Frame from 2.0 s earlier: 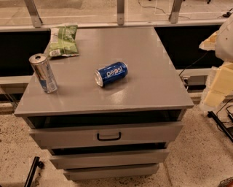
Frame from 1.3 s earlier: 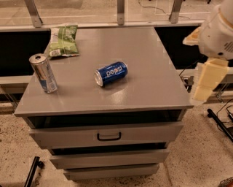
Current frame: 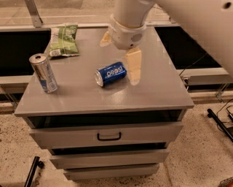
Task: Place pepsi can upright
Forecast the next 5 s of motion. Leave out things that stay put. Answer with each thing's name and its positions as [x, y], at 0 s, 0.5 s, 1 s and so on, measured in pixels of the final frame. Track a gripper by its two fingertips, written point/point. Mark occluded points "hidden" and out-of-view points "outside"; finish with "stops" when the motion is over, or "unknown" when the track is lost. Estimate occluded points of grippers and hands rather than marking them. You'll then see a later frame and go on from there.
robot gripper: [134, 83]/[101, 45] [126, 85]/[94, 50] [122, 86]/[93, 53] [121, 87]/[94, 54] [121, 87]/[95, 54] [123, 87]/[98, 55] [126, 88]/[100, 56] [123, 87]/[105, 63] [121, 85]/[107, 66] [120, 83]/[108, 66] [120, 78]/[108, 62]

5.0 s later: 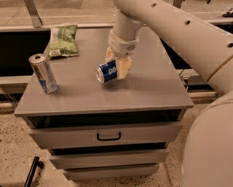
blue pepsi can: [112, 70] [114, 53] [112, 46] [112, 47] [116, 49] [119, 51] [121, 51] [128, 56] [129, 58] [129, 59] [126, 59]
robot gripper: [120, 78]/[108, 62] [121, 63]/[109, 46] [119, 56]/[106, 39] [120, 56]/[104, 41] [126, 56]/[106, 47] [131, 56]/[107, 50] [133, 55]/[110, 51] [138, 58]/[116, 58] [139, 57]/[117, 61] [138, 56]/[117, 62] [135, 55]/[114, 62]

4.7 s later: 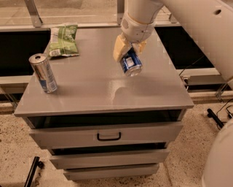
blue pepsi can: [129, 59] [124, 59] [121, 57] [117, 54] [113, 50] [114, 57] [123, 59] [130, 59] [132, 58] [134, 58] [133, 60]
robot gripper: [138, 56]/[117, 61] [133, 54]/[113, 62] [127, 52]/[110, 61] [120, 50]/[107, 59] [113, 47]/[104, 57] [112, 52]/[104, 62] [119, 52]/[113, 62] [125, 50]/[120, 62] [129, 49]/[123, 61] [130, 50]/[124, 61] [131, 51]/[124, 63]

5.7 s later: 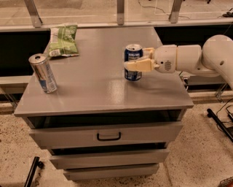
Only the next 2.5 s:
blue pepsi can: [133, 62] [132, 65] [131, 67] stops
robot gripper: [131, 54]/[125, 65] [130, 57]/[124, 68] [130, 60]/[123, 72] [134, 55]/[124, 83] [141, 53]/[131, 88] [155, 54]/[141, 88]

